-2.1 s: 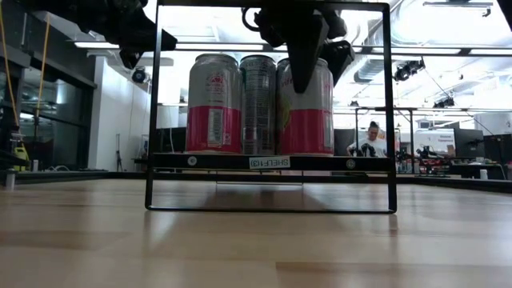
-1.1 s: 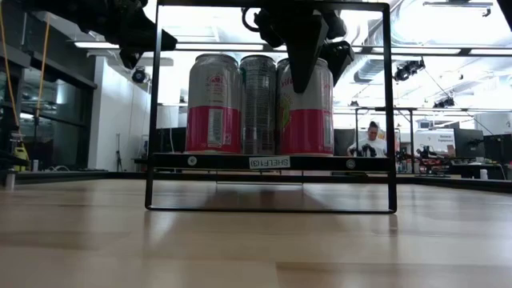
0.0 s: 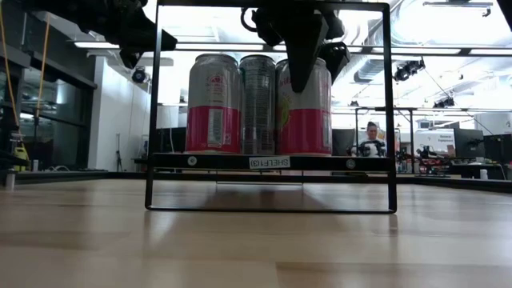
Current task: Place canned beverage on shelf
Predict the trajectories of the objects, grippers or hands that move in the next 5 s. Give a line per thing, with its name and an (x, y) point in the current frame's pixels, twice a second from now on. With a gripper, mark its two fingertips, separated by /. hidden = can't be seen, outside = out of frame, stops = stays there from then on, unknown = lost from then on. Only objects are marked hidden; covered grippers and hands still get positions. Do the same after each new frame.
robot's left gripper: (175, 47)/(175, 47) (176, 47)/(176, 47) (168, 19)/(168, 19) (166, 18)/(166, 18) (167, 20)/(167, 20) stops
robot's right gripper: (301, 93)/(318, 105) (301, 89)/(320, 104) (342, 46)/(347, 61) (441, 84)/(448, 97) (409, 81)/(417, 112) (397, 95)/(397, 97) (376, 94)/(376, 94) (394, 99)/(394, 100) (374, 79)/(374, 79) (358, 96)/(358, 96) (341, 116)/(341, 116)

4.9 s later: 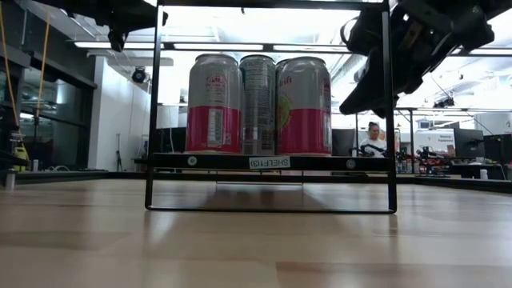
pink and silver can with fruit graphic: (304, 108) (304, 108) (304, 108) (303, 108) (300, 108) (296, 108) (286, 108) (264, 109) stops
robot's left gripper: (167, 22)/(167, 22) (165, 27)/(165, 27) (165, 28)/(165, 28) (155, 58)/(155, 58) (150, 82)/(150, 82) (150, 87)/(150, 87) (150, 87)/(150, 87) (150, 88)/(150, 88) (158, 28)/(158, 28) outside outside
robot's right gripper: (343, 112)/(343, 112) (340, 117)/(340, 117) (340, 117)/(340, 117) (339, 116)/(339, 116) (331, 112)/(331, 112) (325, 102)/(325, 102) (316, 94)/(316, 94) (291, 106)/(291, 106) (316, 44)/(316, 44) (323, 4)/(323, 4) (322, 6)/(322, 6)

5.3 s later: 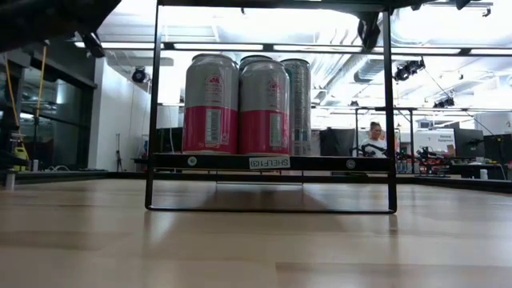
robot's left gripper: outside (129, 12)/(129, 12) (136, 33)/(136, 33) (135, 38)/(135, 38) (136, 53)/(136, 53) (136, 53)/(136, 53) (136, 53)/(136, 53) (136, 54)/(136, 53) (136, 55)/(136, 54) (135, 70)/(135, 70) (135, 70)/(135, 70)
robot's right gripper: (322, 6)/(322, 6) (322, 7)/(322, 7) (347, 10)/(346, 10) (404, 20)/(404, 20) (380, 40)/(380, 40) (384, 44)/(384, 44) (390, 54)/(390, 54) (389, 63)/(389, 63) (392, 119)/(392, 119) (395, 115)/(395, 115) (398, 70)/(398, 70)

